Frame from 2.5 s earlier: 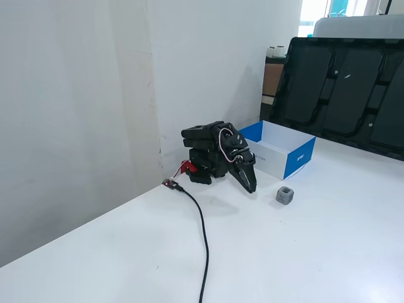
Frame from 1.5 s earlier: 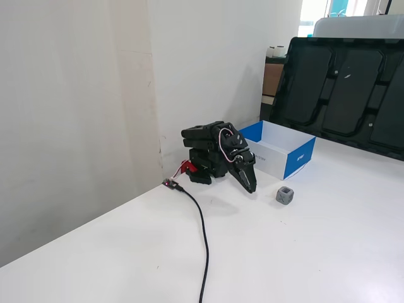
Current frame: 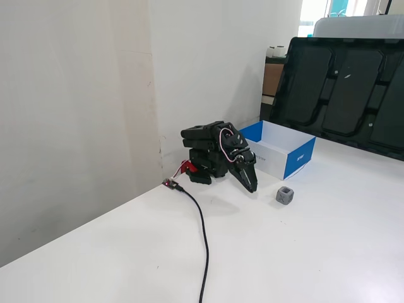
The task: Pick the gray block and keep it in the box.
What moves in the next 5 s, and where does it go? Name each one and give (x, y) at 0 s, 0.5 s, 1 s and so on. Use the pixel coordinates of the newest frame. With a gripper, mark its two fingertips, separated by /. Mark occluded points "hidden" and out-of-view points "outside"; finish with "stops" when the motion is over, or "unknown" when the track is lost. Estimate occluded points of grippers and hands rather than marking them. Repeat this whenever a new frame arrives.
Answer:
gray block: (285, 196) (285, 196) (285, 196) (285, 196) (285, 196) (285, 196) (285, 196) (285, 196) (285, 196) (287, 194) (290, 185)
gripper: (254, 192)/(254, 192) (255, 187)/(255, 187) (260, 173)/(260, 173) (264, 170)/(264, 170) (272, 172)/(272, 172) (277, 179)/(290, 181) (279, 183)/(295, 188) (279, 190)/(294, 195) (279, 193)/(292, 198) (282, 194)/(290, 197) (284, 188)/(292, 190)

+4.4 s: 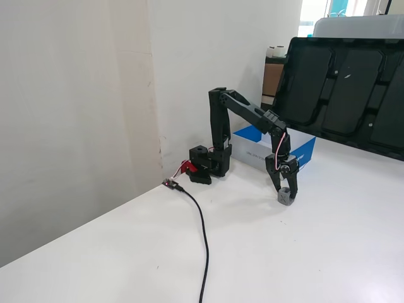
gray block: (286, 196) (289, 187) (293, 169) (293, 142) (283, 128) (275, 127) (276, 126) hidden hidden hidden hidden
gripper: (282, 194)/(290, 197) (282, 190)/(290, 193) (289, 170)/(298, 171) (289, 141)/(297, 139) (276, 127)/(284, 124) (268, 130)/(275, 127) (271, 130)/(278, 125) (270, 130)/(279, 125) (280, 134)/(281, 134) (285, 154)/(285, 154) (274, 174)/(274, 174)

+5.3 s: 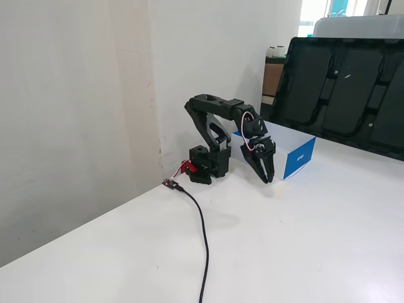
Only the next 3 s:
gripper: (270, 182)/(270, 182) (265, 185)/(265, 185) (264, 183)/(264, 183) (261, 188)/(261, 188) (257, 191)/(257, 191) stops

